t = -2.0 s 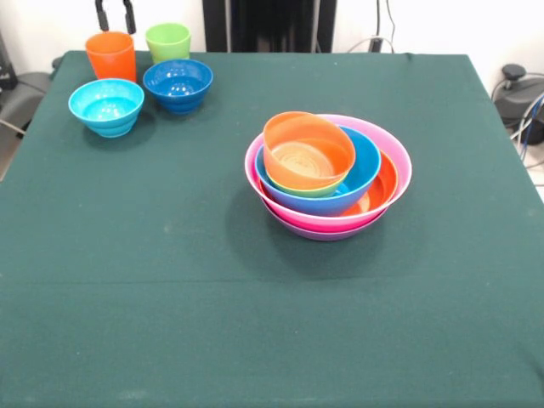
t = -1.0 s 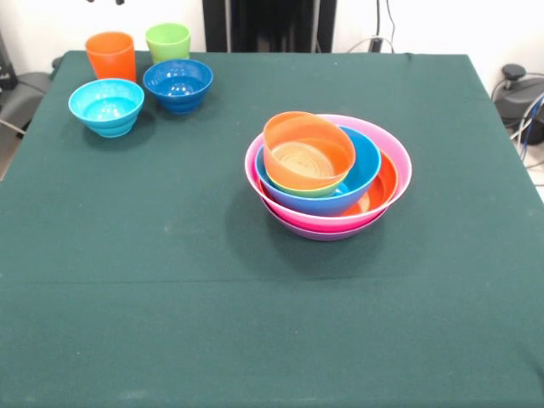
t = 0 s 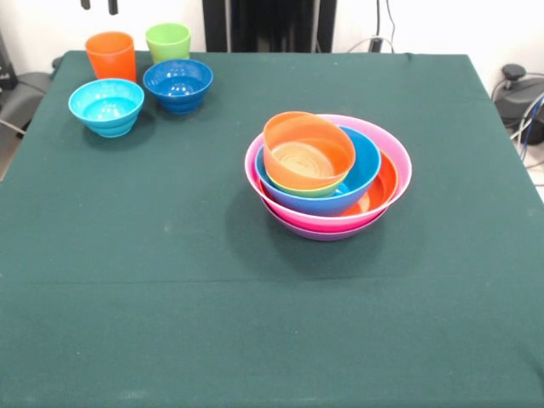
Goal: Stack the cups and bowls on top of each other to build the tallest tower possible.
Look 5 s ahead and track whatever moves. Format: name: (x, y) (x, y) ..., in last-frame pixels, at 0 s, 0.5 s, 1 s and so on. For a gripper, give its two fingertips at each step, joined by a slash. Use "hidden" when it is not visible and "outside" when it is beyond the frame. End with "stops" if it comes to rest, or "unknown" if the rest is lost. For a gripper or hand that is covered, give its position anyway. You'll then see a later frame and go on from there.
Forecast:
orange cup: (112, 59) (112, 59) (112, 59) (112, 59) (113, 60) (113, 60) (112, 61) (109, 61) (111, 64) (116, 71) (120, 77)
turquoise bowl: (107, 107) (107, 107) (107, 107) (107, 107) (107, 107) (107, 107) (107, 107) (107, 108) (107, 109) (107, 114) (105, 120)
gripper: (110, 13)/(90, 8) (117, 20)/(97, 15) (124, 25)/(103, 20) (140, 37)/(117, 33) (147, 42)/(123, 39) (146, 42)/(123, 39) (146, 43)/(123, 39) (138, 49)/(114, 45) (134, 56)/(110, 52) (149, 68)/(123, 66) (151, 69)/(126, 68)

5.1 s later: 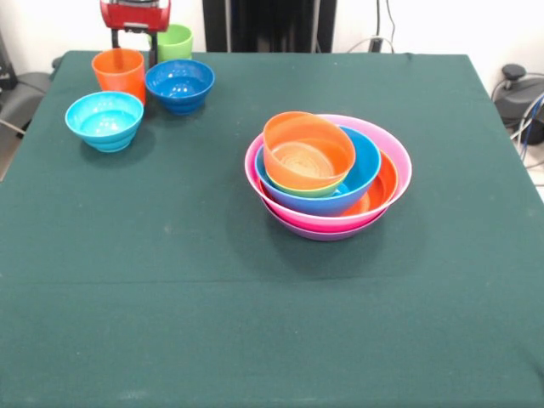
orange cup: (121, 78) (121, 80) (121, 87) (124, 91) (126, 92) (133, 94) (152, 103) (173, 122) stops
turquoise bowl: (105, 121) (104, 123) (102, 130) (102, 138) stops
small dark blue bowl: (180, 86) (180, 86) (182, 85) (184, 88) (185, 87) (190, 87) (197, 86) (200, 85) (199, 83) (197, 80) (196, 79)
gripper: (151, 70)/(126, 68) (152, 72)/(126, 70) (148, 78)/(122, 77) (142, 85)/(116, 83) (143, 85)/(117, 84) (148, 84)/(121, 82) (166, 80)/(140, 79) (168, 76)/(141, 74) (166, 76)/(138, 74) (130, 68)/(103, 63) (93, 46)/(68, 40)

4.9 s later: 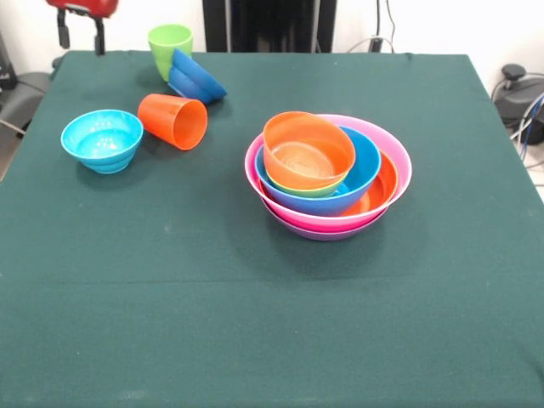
gripper: (98, 55)/(72, 49) (100, 32)/(76, 25) (131, 30)/(106, 24) (150, 37)/(124, 32) (165, 40)/(138, 35) (161, 36)/(135, 32) (144, 34)/(118, 29) (142, 45)/(116, 40) (141, 49)/(115, 44) stops

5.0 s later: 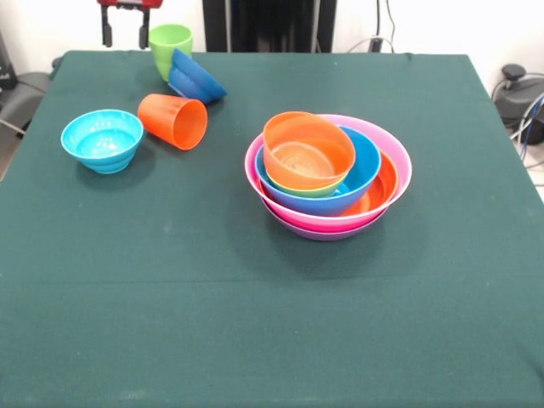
gripper: (142, 48)/(115, 45) (132, 59)/(106, 60) (128, 82)/(101, 85) (123, 81)/(96, 83) (117, 58)/(89, 59) (108, 26)/(80, 26) (102, 10)/(74, 6) (104, 7)/(75, 1) (109, 11)/(81, 4) (122, 22)/(94, 15) (132, 27)/(104, 21)

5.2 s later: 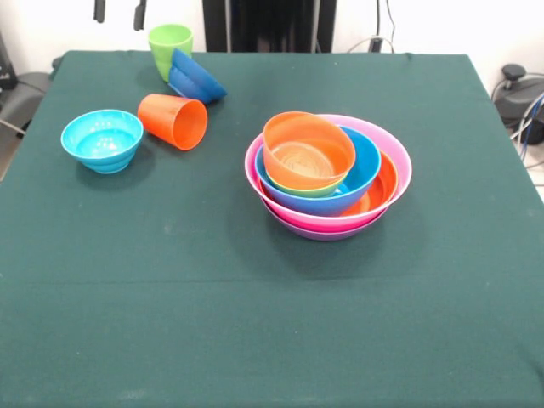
gripper: (136, 29)/(108, 22) (147, 32)/(118, 26) (155, 32)/(127, 26) (152, 25)/(124, 19) (132, 3)/outside outside (99, 1)/outside (97, 21)/(71, 12) (111, 41)/(86, 34) (123, 54)/(97, 49) (127, 58)/(101, 54)

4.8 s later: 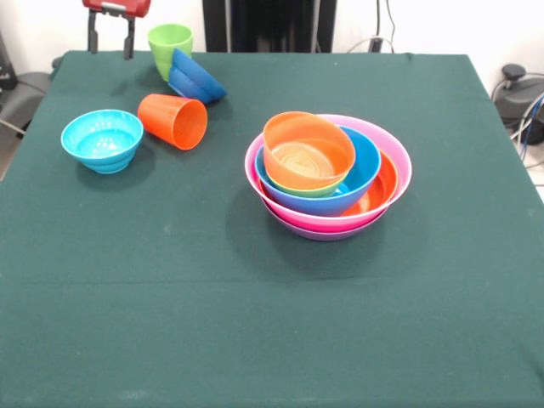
green cup: (171, 51) (171, 51) (171, 51) (171, 51) (171, 51) (171, 51) (172, 51) (174, 52) (173, 53) (162, 59) (140, 83)
gripper: (126, 58)/(100, 53) (128, 59)/(102, 54) (129, 43)/(104, 38) (140, 27)/(116, 24) (148, 25)/(125, 21) (151, 25)/(128, 21) (162, 26)/(139, 20) (175, 26)/(150, 21) (174, 24)/(149, 17) (162, 14)/(137, 6) (156, 10)/(131, 1)

